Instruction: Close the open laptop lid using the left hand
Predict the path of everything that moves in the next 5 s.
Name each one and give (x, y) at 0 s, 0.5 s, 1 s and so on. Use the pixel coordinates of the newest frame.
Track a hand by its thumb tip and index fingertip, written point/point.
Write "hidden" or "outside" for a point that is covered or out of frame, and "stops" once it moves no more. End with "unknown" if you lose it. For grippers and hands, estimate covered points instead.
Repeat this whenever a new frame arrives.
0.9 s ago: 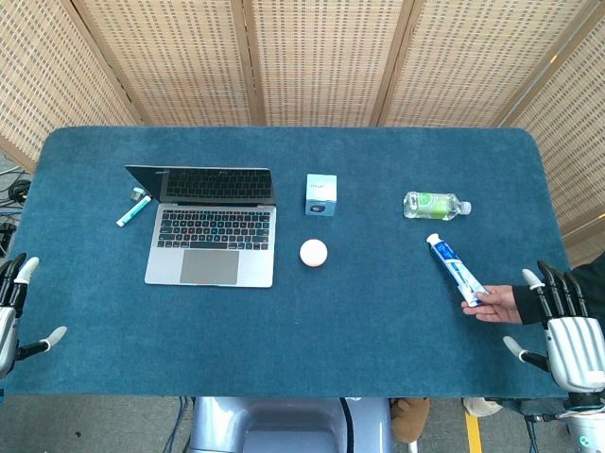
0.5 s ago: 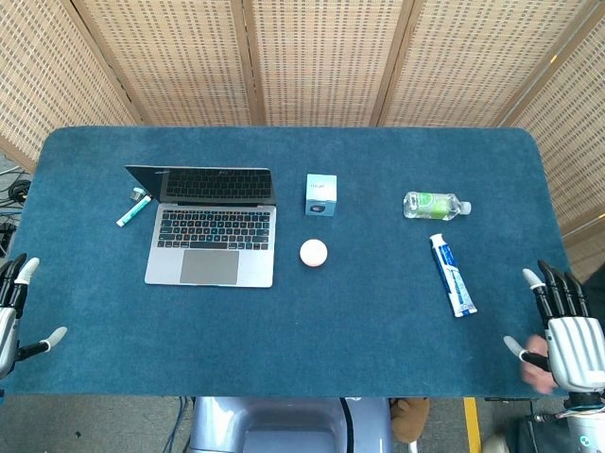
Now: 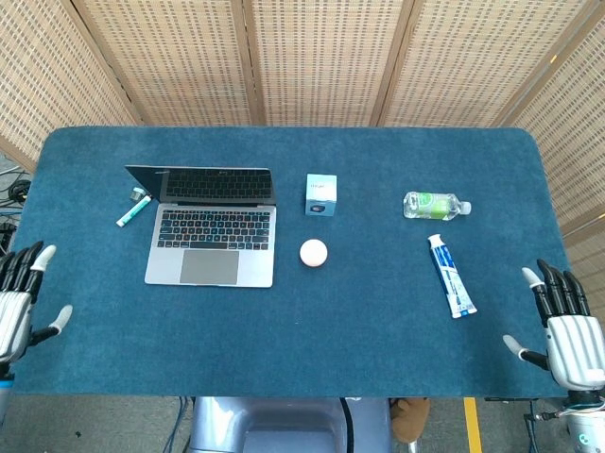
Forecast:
silver laptop: (210, 226) (210, 226) (210, 226) (210, 226) (209, 229) (209, 239) (210, 244) stops
left robot hand: (69, 307)/(53, 247) (114, 229)/(137, 178) (160, 193)/(183, 151) (171, 190)/(192, 156) (173, 190)/(194, 166) (169, 204)/(192, 186) (164, 224)/(188, 208) (167, 242)/(192, 226) (180, 258)/(206, 243) (192, 268)/(215, 256) (197, 271)/(219, 260)
right robot hand: (504, 337)/(524, 269) (507, 333)/(526, 266) (512, 328)/(534, 260) (516, 326)/(540, 258) (518, 325)/(543, 258) (519, 326)/(544, 258) (520, 327)/(547, 259) (521, 327)/(549, 259) stops

